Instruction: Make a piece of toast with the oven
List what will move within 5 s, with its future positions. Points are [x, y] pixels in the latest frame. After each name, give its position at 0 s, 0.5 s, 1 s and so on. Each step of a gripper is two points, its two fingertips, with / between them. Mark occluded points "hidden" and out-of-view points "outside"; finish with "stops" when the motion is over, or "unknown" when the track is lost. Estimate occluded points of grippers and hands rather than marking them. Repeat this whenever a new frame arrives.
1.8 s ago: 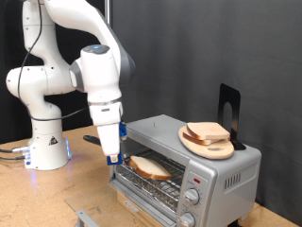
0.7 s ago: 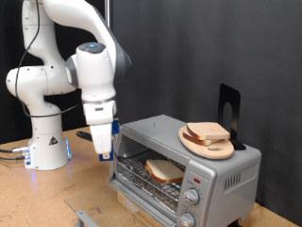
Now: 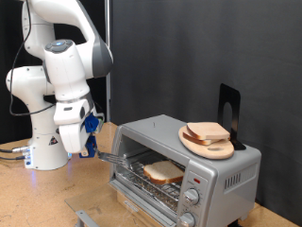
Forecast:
spatula with blue grip block: [93, 150] [96, 135] [101, 116] [122, 106] [143, 96] [159, 97] [163, 111] [164, 118] stops
gripper: [86, 153]/[90, 145] [88, 138]/[91, 130] [92, 119]/[95, 112] [113, 108]/[113, 102] [139, 99]/[138, 94] [157, 100]/[156, 96] [160, 117]/[159, 112] [163, 124]/[160, 116] [165, 121]/[161, 113] [162, 106]/[158, 98] [153, 107]/[150, 96]

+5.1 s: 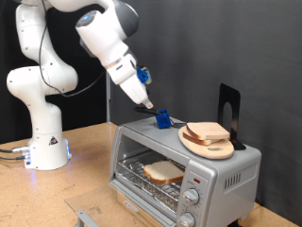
glass oven door: [117, 213] [117, 213] [117, 213] [117, 213] [117, 213] [117, 213] [117, 213] [117, 213] [117, 213] [117, 212] [119, 206]
gripper: [149, 106]/[146, 95] [124, 104]/[122, 94] [108, 105]/[107, 93] [97, 114]/[104, 93] [90, 112]/[100, 87] [74, 126]/[87, 99] [70, 136]/[83, 110] [54, 170]/[73, 146] [51, 197]/[70, 174] [66, 213]/[83, 189] [82, 193]/[91, 165]

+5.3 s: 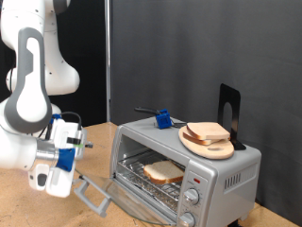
glass oven door: [122, 198] [133, 183] [143, 173] [148, 173] stops
gripper: [86, 177]/[91, 149] [100, 157]/[104, 129] [121, 145]/[127, 119] [125, 139]/[130, 113] [100, 142]/[108, 116] [97, 145]/[107, 119] [99, 153]/[111, 125] [107, 163]/[119, 134] [120, 180]/[134, 149] [129, 185]/[141, 153] [139, 198]/[153, 166]

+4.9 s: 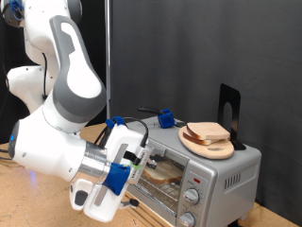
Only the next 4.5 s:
gripper: [138, 202]/[153, 170] [145, 211]/[158, 177] [145, 223]/[156, 188] outside/[172, 214] outside/[179, 213] outside/[187, 208] outside/[185, 215] [182, 223]/[183, 219] stops

